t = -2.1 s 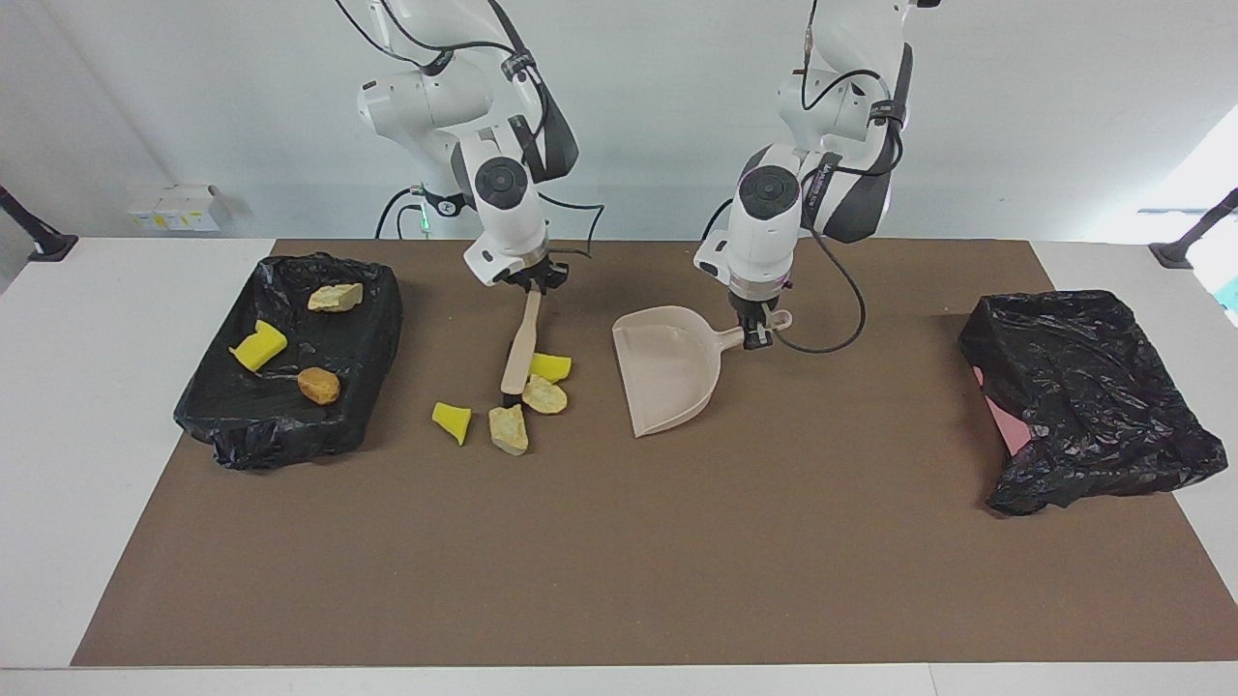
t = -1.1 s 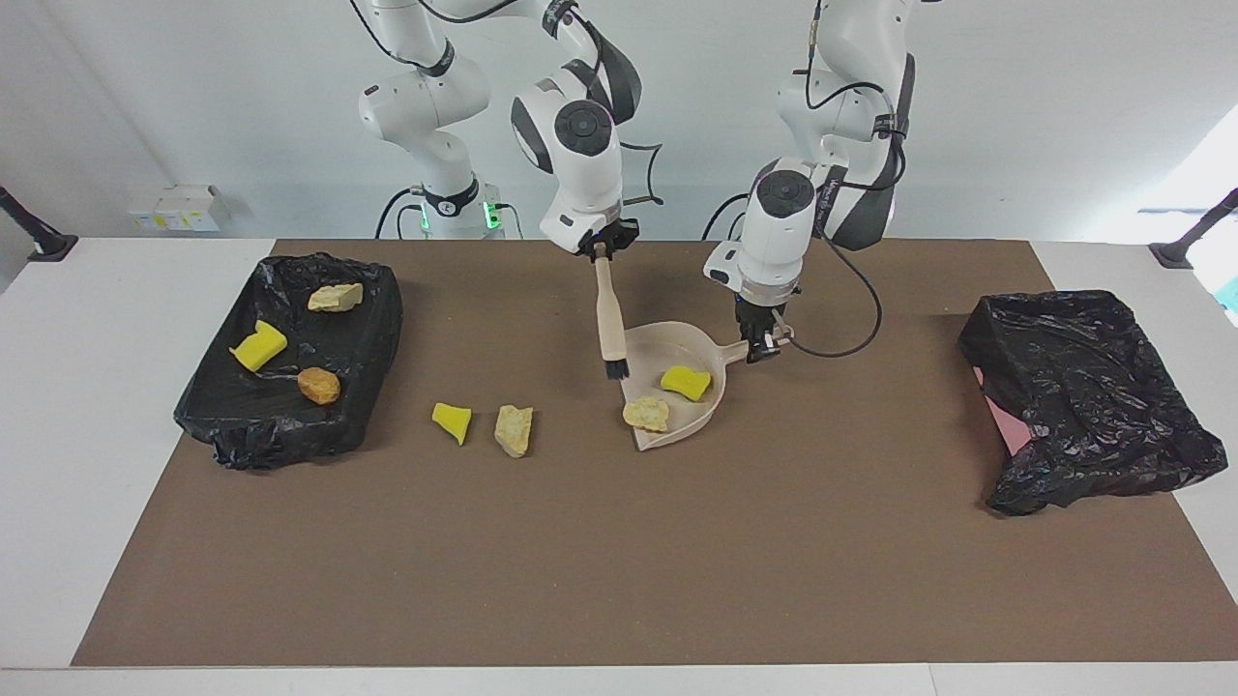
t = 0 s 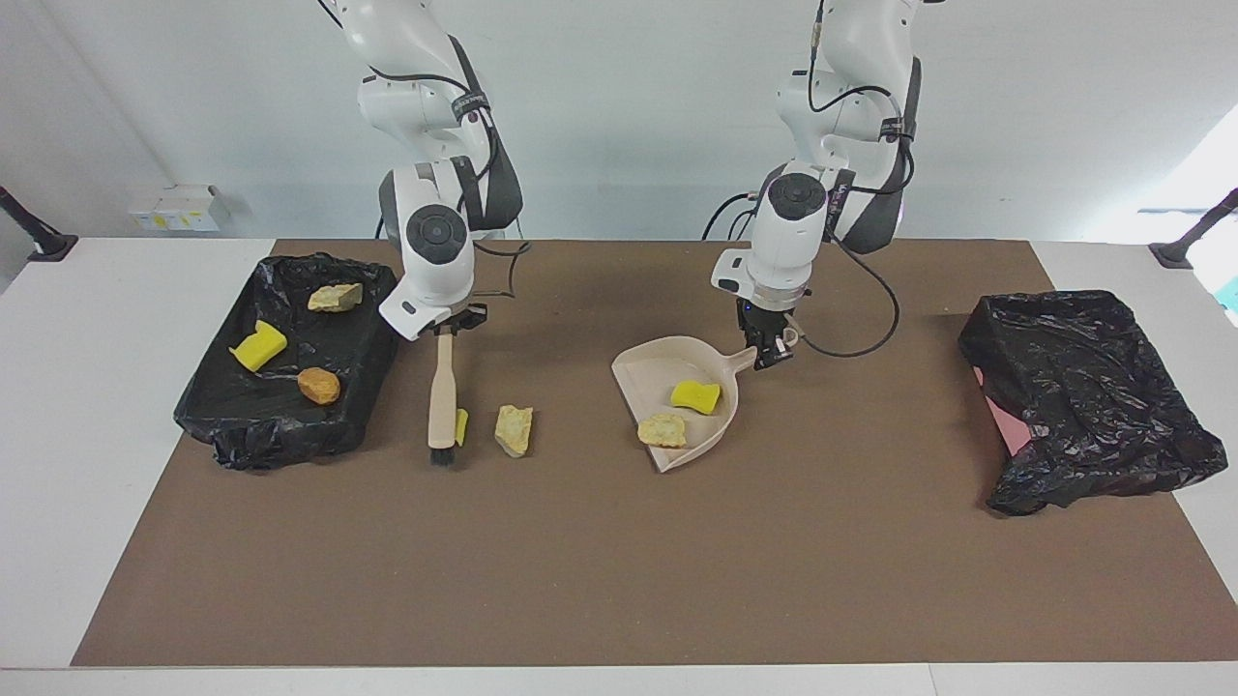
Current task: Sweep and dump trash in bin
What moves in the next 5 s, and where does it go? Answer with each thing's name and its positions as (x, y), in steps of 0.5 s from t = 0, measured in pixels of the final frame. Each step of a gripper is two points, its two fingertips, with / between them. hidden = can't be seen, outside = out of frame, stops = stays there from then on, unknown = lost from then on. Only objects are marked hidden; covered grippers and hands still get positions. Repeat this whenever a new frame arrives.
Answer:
beige hand brush: (443, 394) (482, 391) (564, 369) (628, 342) (634, 320) (633, 310) (631, 311) (634, 302) (648, 285) stops
beige dustpan: (681, 396) (679, 396) (679, 394) (675, 385) (668, 380) (672, 387) (707, 403) (784, 408) (876, 401) (982, 375) (1066, 349)
yellow sponge block: (694, 396) (691, 394) (691, 392) (693, 391) (685, 391) (691, 398) (729, 417) (808, 424) (901, 418) (1009, 396) (1092, 369)
yellow sponge wedge: (451, 421) (475, 414) (554, 389) (625, 361) (624, 355) (626, 361) (661, 374) (736, 375) (827, 363) (932, 338) (1017, 315)
oval pale bread piece: (662, 431) (658, 429) (657, 426) (652, 417) (642, 412) (645, 418) (682, 436) (761, 444) (856, 440) (966, 412) (1044, 381)
angular pale bread chunk: (513, 429) (534, 420) (603, 390) (674, 363) (674, 362) (677, 369) (712, 386) (786, 390) (874, 382) (980, 361) (1063, 336)
robot's left gripper: (751, 356)/(760, 369) (745, 354)/(754, 367) (746, 352)/(754, 365) (741, 345)/(749, 358) (732, 342)/(738, 355) (736, 349)/(743, 362) (775, 374)/(783, 388) (842, 377)/(852, 393) (952, 368)/(964, 386) (1056, 349)/(1069, 365) (1163, 317)/(1176, 333)
robot's right gripper: (439, 329)/(454, 329) (446, 336)/(460, 334) (527, 315)/(540, 311) (588, 290)/(600, 285) (596, 262)/(610, 257) (601, 258)/(614, 252) (599, 259)/(612, 253) (605, 248)/(619, 245) (634, 232)/(647, 232) stops

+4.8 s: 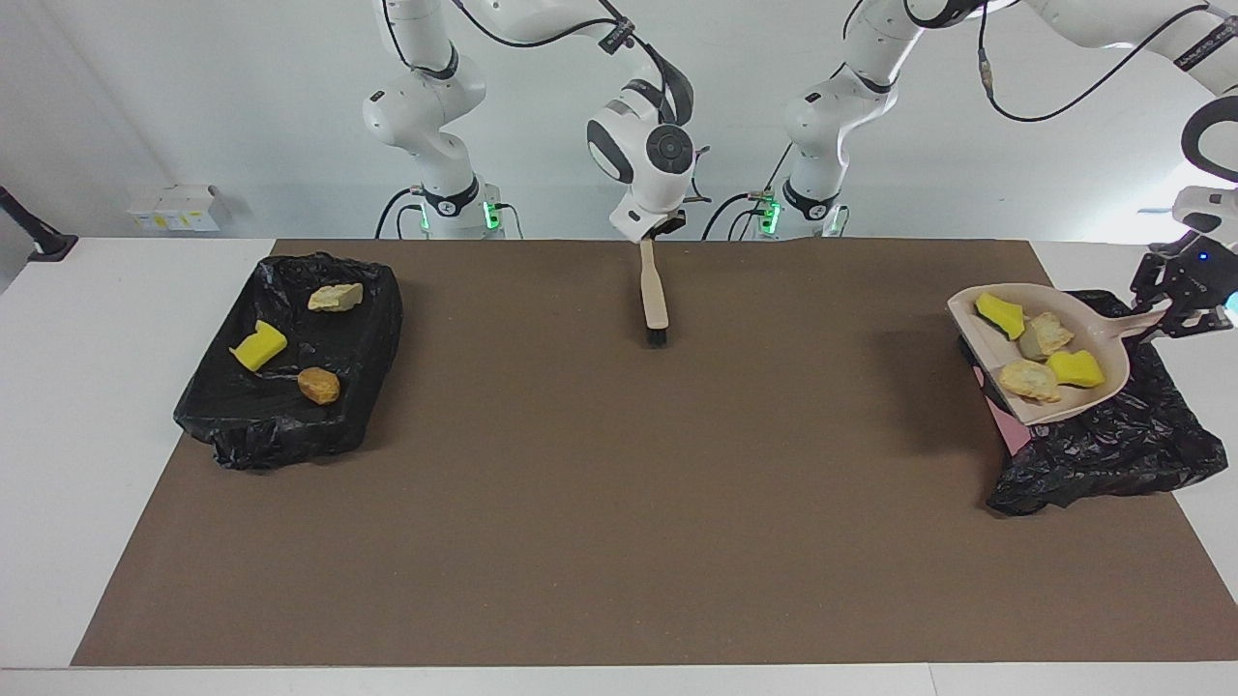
beige dustpan: (1048, 348) (1104, 352) (1139, 356) (1166, 337) (1162, 322) (1083, 339) (983, 373) (891, 386) (792, 410) (707, 434) (675, 446)
yellow sponge block: (1074, 369) (1133, 367) (1155, 371) (1133, 373) stops
yellow sponge wedge: (1000, 313) (1056, 320) (1077, 327) (1051, 331) (1046, 331) hidden (1046, 331) stops
oval pale bread piece: (1029, 381) (1076, 381) (1079, 402) (1087, 401) (1089, 402) hidden (1089, 402) stops
angular pale bread chunk: (1045, 336) (1106, 336) (1128, 338) (1086, 356) (1079, 358) hidden (1081, 358) stops
robot's left gripper: (1130, 324)/(1143, 340) (1204, 318)/(1218, 333) outside outside outside (1163, 246)/(1184, 258) (1018, 284)/(1041, 292) (897, 298)/(918, 302) (785, 306)/(806, 309) (692, 353)/(710, 355) (664, 370)/(682, 372)
robot's right gripper: (639, 238)/(651, 237) (634, 243)/(655, 242) (609, 261)/(654, 262) (506, 267)/(559, 263) (407, 241)/(472, 242) (328, 225)/(399, 235) (324, 231)/(395, 242) (307, 230)/(377, 243) (305, 230)/(374, 242) (307, 224)/(375, 236) (294, 224)/(361, 237)

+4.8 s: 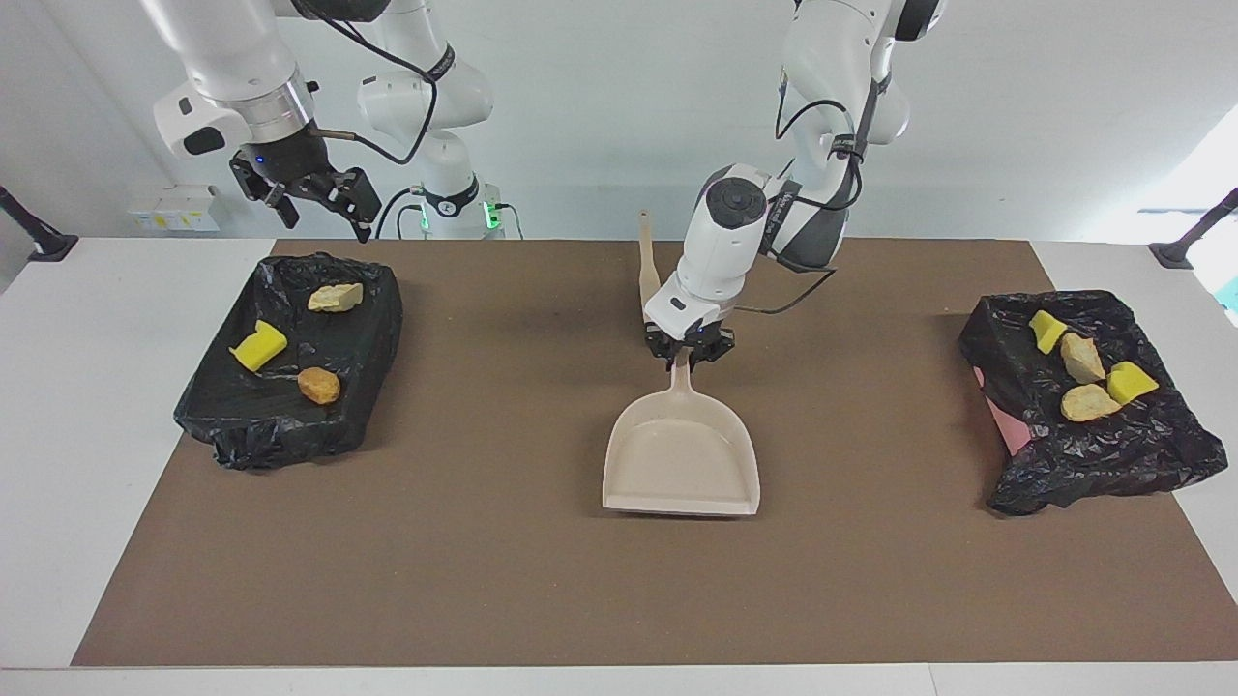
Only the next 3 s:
robot's left gripper: (669, 369)/(687, 370) (650, 370)/(684, 374) (707, 384)/(761, 382) (807, 371)/(866, 371) (884, 343)/(946, 347) (908, 299)/(972, 304) (914, 267)/(979, 272)

